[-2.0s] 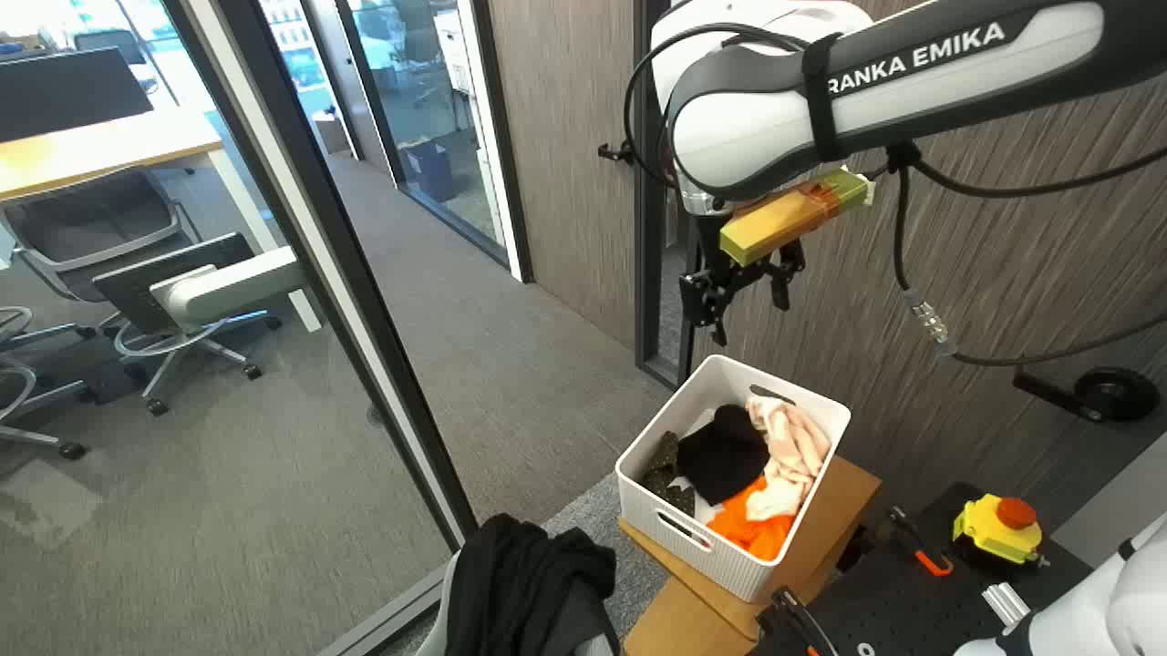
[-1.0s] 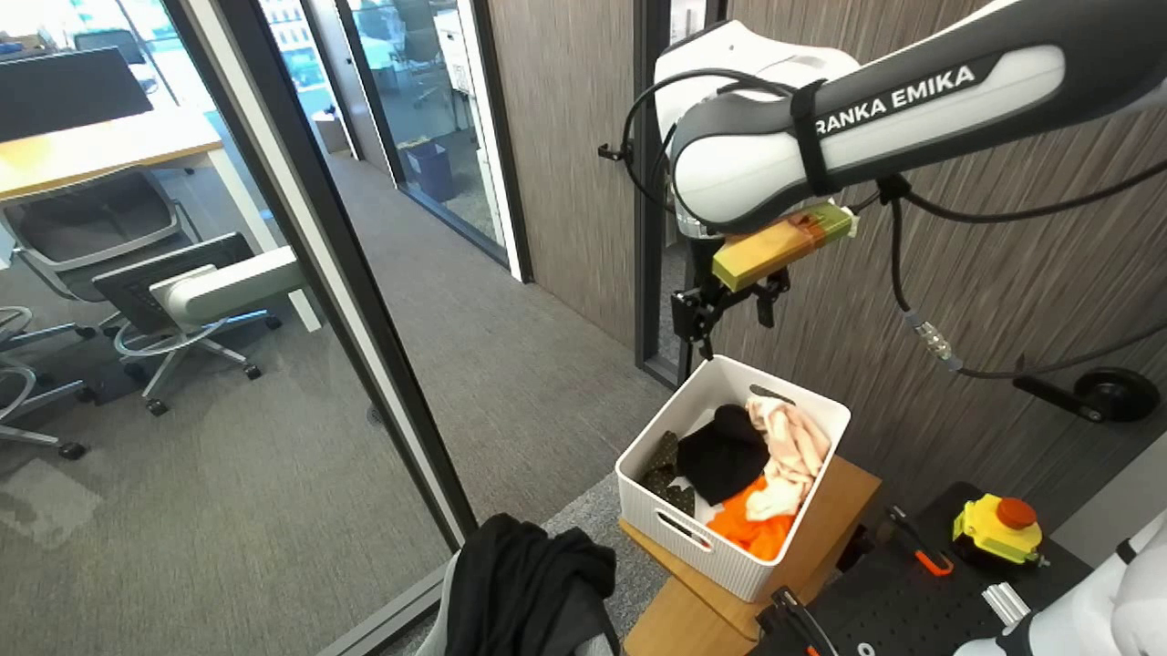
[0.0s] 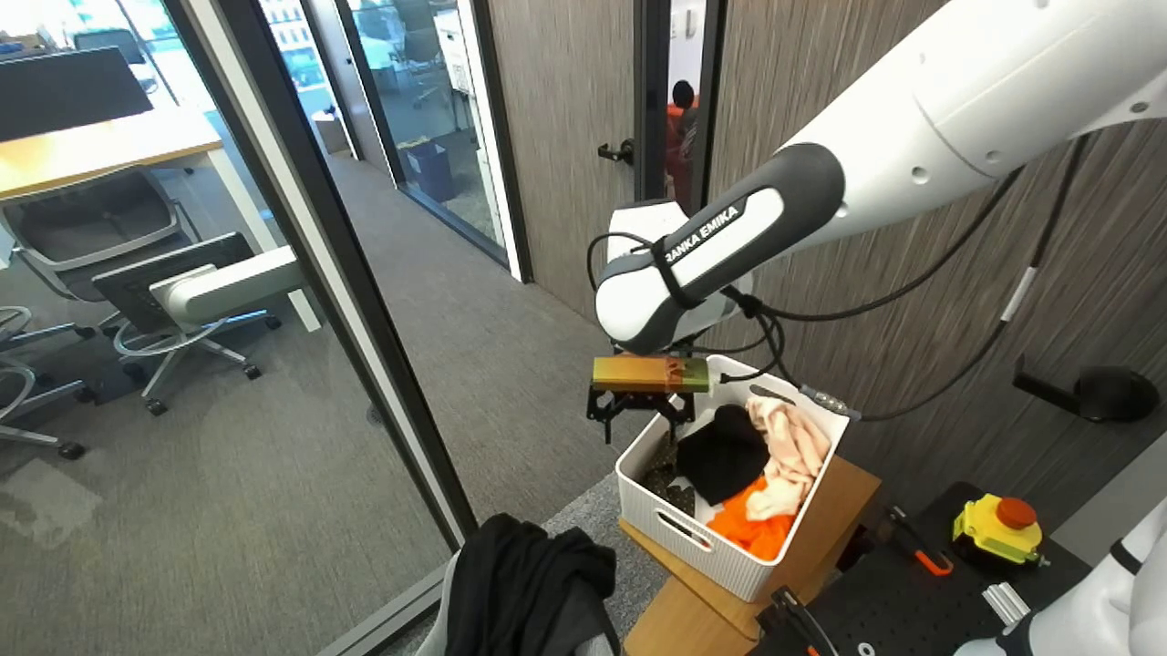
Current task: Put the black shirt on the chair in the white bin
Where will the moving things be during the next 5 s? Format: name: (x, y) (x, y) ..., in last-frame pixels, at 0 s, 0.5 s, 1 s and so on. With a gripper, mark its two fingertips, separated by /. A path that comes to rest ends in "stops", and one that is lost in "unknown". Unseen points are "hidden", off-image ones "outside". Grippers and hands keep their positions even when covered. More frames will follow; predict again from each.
black shirt: (523, 581) (523, 581) (523, 581) (523, 581) (523, 581) (523, 582) (523, 583) (523, 585) (523, 583) (535, 569) (543, 539)
gripper: (669, 440)/(612, 439) (630, 484)/(581, 468) (604, 527)/(561, 506) (590, 570)/(546, 550) (591, 578)/(546, 559) (591, 577)/(546, 559) (577, 575)/(555, 565) (568, 571)/(562, 568) (571, 563)/(565, 560) (593, 498)/(586, 497) (604, 428)/(597, 428)

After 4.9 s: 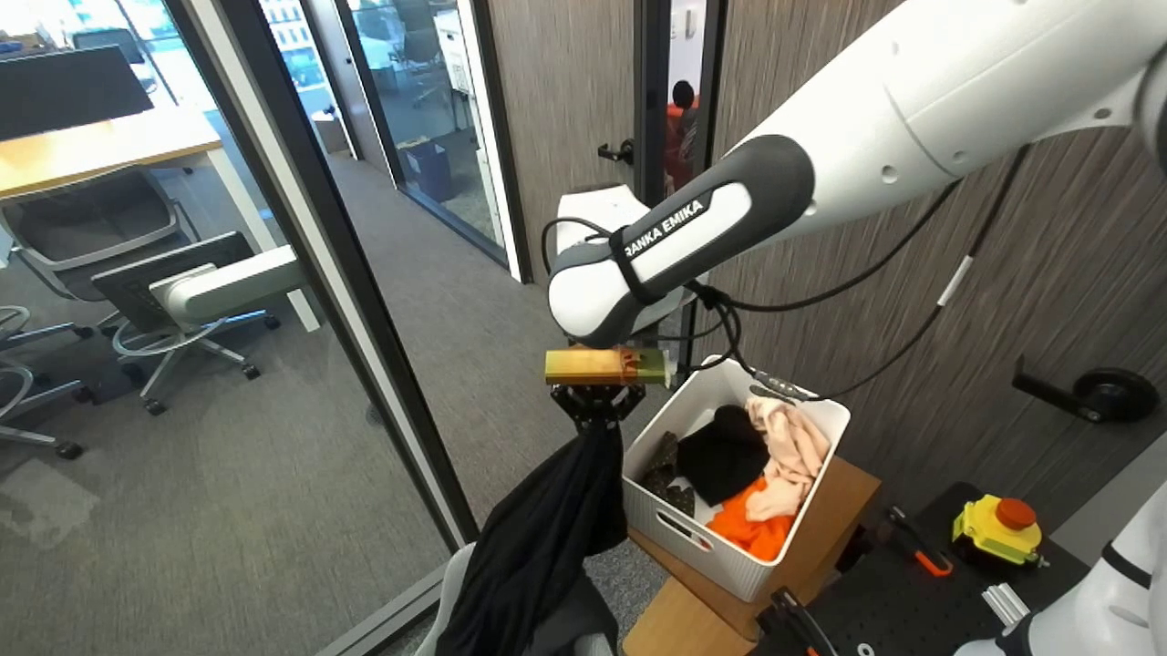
black shirt: (542, 545) (555, 499) (645, 410) (701, 406) (707, 434) (701, 467) (695, 485) stops
gripper: (603, 439)/(596, 439) (621, 348)/(613, 348) (713, 237)/(703, 236) (779, 208)/(770, 207) (763, 306)/(756, 305) (754, 375)/(747, 373) (731, 437)/(725, 436) (717, 458)/(711, 457) (722, 460)/(690, 452) (733, 449)/(681, 443) (756, 417)/(695, 427)

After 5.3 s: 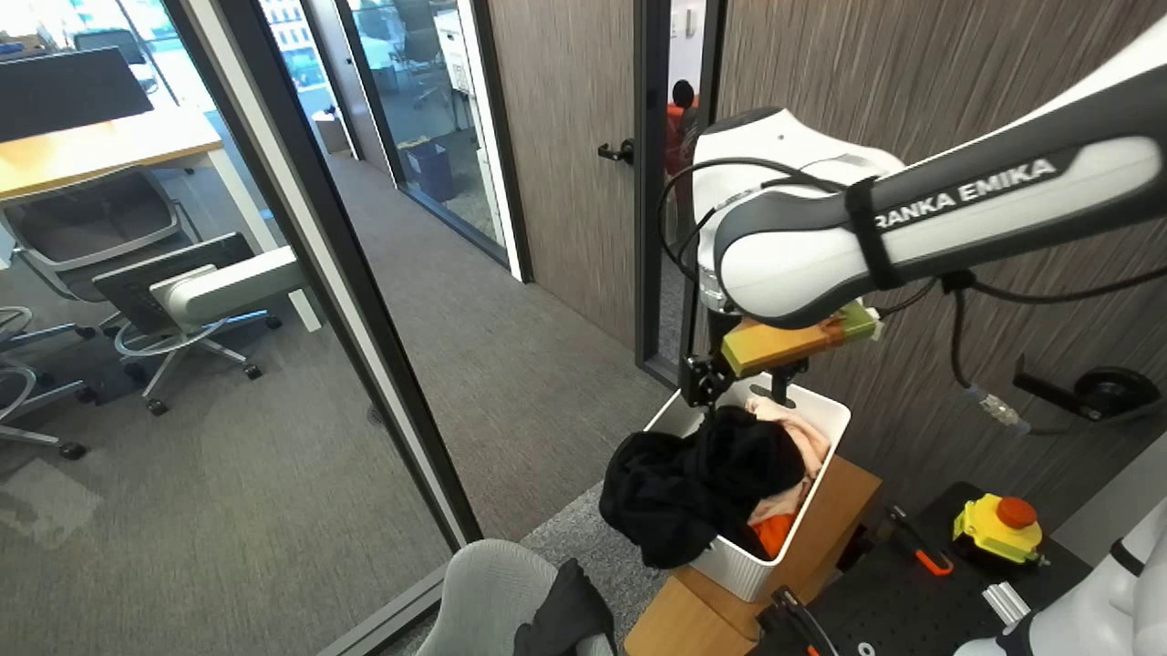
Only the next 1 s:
gripper: (776, 398)/(713, 419) (822, 380)/(764, 417) (833, 384)/(779, 423)

